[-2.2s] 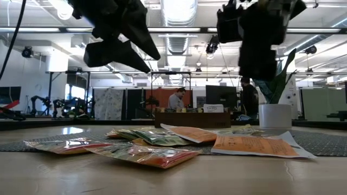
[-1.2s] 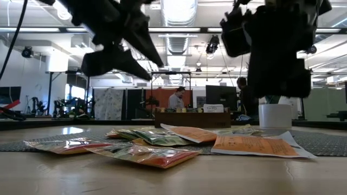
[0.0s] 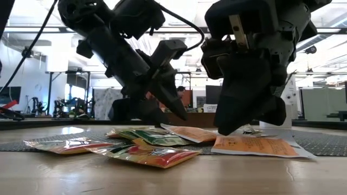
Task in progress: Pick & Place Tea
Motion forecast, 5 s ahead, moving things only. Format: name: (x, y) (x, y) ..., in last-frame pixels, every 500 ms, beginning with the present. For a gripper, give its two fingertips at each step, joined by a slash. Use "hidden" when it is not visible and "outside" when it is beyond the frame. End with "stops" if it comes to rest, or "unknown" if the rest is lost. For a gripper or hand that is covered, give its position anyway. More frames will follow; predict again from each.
orange and white Tazo tea packet: (191, 133) (201, 133) (205, 131) (201, 122) (187, 47) hidden hidden hidden hidden hidden hidden
robot's left gripper: (173, 129)/(185, 119) (186, 129)/(198, 115) (192, 129)/(204, 114) (199, 116)/(199, 116) (182, 32)/(182, 32) outside outside outside outside outside outside
robot's right gripper: (219, 126)/(222, 132) (218, 128)/(221, 133) (214, 128)/(217, 132) (208, 96)/(211, 102) (221, 46)/(223, 51) outside outside outside outside outside outside

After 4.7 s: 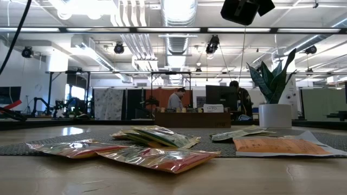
orange and white Tazo tea packet: hidden hidden hidden (194, 5) hidden hidden hidden hidden (196, 8) (217, 20) (223, 23)
robot's left gripper: outside outside outside outside outside outside outside outside (191, 19)/(191, 18) (218, 29)/(219, 28) (220, 33)/(220, 32)
robot's right gripper: outside outside outside (198, 4)/(198, 4) outside outside outside outside outside/(211, 7) (223, 8)/(220, 19) (224, 16)/(220, 25)

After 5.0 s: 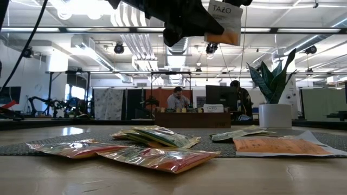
orange and white Tazo tea packet: (223, 23) (219, 33) (219, 34) (218, 42) (216, 56) (213, 80) (214, 99) (213, 105) (213, 107) (213, 109) (212, 111)
robot's left gripper: (220, 33)/(220, 32) (216, 41)/(217, 40) (216, 41)/(217, 40) (214, 43)/(216, 41) (190, 65)/(200, 60) (179, 55)/(189, 48) (162, 57)/(172, 50) (156, 62)/(167, 56) stops
robot's right gripper: (224, 16)/(220, 25) (219, 12)/(215, 23) (219, 22)/(216, 30) (218, 27)/(218, 27) (214, 52)/(214, 52) (217, 75)/(217, 75) (212, 94)/(212, 94) (212, 102)/(212, 102) (212, 99)/(212, 99) (212, 106)/(212, 106) (211, 105)/(211, 105)

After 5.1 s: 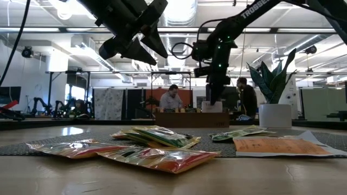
robot's left gripper: (155, 63)/(166, 56) (155, 63)/(166, 56) (158, 62)/(169, 54) (149, 39)/(160, 23) (138, 25)/(148, 3) (141, 20)/outside (147, 28)/(158, 7) (168, 58)/(181, 39) (185, 85)/(197, 70) (200, 108)/(212, 97) (203, 124)/(214, 115)
robot's right gripper: (212, 105)/(212, 105) (210, 89)/(210, 89) (208, 61)/(208, 64) (218, 41)/(217, 45) (247, 7)/(247, 12) (297, 58)/(297, 62) (283, 70)/(283, 75) (281, 102)/(282, 107) (259, 123)/(261, 126) (255, 106)/(260, 114) (260, 110)/(266, 119)

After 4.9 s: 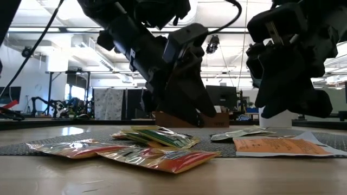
green foil tea packet: (239, 133) (238, 132) (238, 130) (237, 129) (232, 125) (217, 98) (204, 87) (197, 97) (194, 100) (194, 106) (188, 106)
robot's left gripper: (202, 123)/(213, 113) (207, 130)/(218, 122) (212, 132)/(224, 122) (213, 131)/(225, 122) (212, 131)/(224, 122) (202, 77)/(213, 64) (154, 32)/(164, 22) (139, 46)/(149, 40) (129, 54)/(139, 49) (123, 58)/(132, 53) (123, 59)/(132, 54)
robot's right gripper: (258, 108)/(263, 116) (259, 110)/(272, 127) (256, 118)/(268, 132) (248, 115)/(258, 126) (245, 119)/(248, 122) (223, 90)/(223, 90) (199, 59)/(199, 59) (197, 89)/(197, 89) (189, 92)/(189, 92) (195, 99)/(195, 99) (182, 100)/(182, 100)

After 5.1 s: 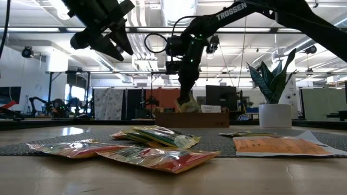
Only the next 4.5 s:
green foil tea packet: (187, 105) (188, 94) (190, 83) (194, 61) (189, 40) (186, 29) (185, 29) (187, 33) (186, 30) (185, 23)
robot's left gripper: (123, 59)/(132, 54) (123, 59)/(132, 54) (122, 60)/(131, 55) (127, 56)/(136, 51) (162, 53)/(168, 42) (180, 48)/(185, 36) (181, 43)/(186, 32) (181, 41)/(186, 30) (171, 48)/(175, 38) (170, 39)/(172, 26)
robot's right gripper: (181, 101)/(181, 101) (187, 105)/(187, 105) (180, 91)/(180, 91) (186, 56)/(186, 56) (187, 29)/(187, 29) (182, 24)/(182, 24) (181, 20)/(181, 20) (183, 28)/(183, 28) (184, 26)/(184, 26) (182, 17)/(182, 17)

